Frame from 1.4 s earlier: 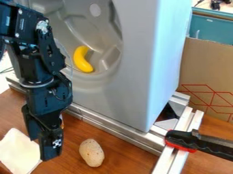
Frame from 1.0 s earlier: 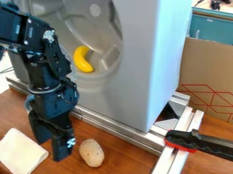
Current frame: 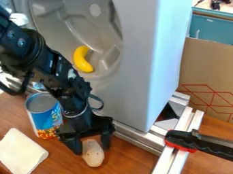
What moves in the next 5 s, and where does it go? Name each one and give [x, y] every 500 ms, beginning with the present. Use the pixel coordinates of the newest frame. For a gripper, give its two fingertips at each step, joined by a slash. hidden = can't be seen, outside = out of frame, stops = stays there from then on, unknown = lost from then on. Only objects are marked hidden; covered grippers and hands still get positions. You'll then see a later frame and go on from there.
toy potato: [92, 153] [93, 155] [92, 156] [81, 149] [63, 117] [59, 90] [56, 63] [59, 54] [65, 50] [70, 54] [71, 54]
yellow toy banana: [82, 60] [82, 60] [82, 60] [82, 60] [82, 60] [82, 60] [82, 60] [82, 60] [84, 60] [87, 59] [88, 59]
black robot gripper: [79, 153]/[106, 149] [81, 156]/[105, 152] [81, 157]/[102, 154] [72, 148]/[93, 147] [53, 114]/[75, 115] [49, 89]/[70, 88] [44, 63]/[66, 60] [49, 54]/[68, 51] [56, 51]/[73, 48] [58, 55]/[79, 52] [38, 68]/[64, 63]

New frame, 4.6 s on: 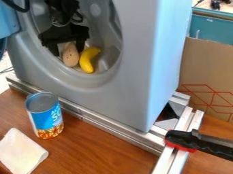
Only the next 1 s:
black robot gripper: [57, 56]/[80, 52] [34, 71]/[60, 66] [11, 86]/[40, 81]

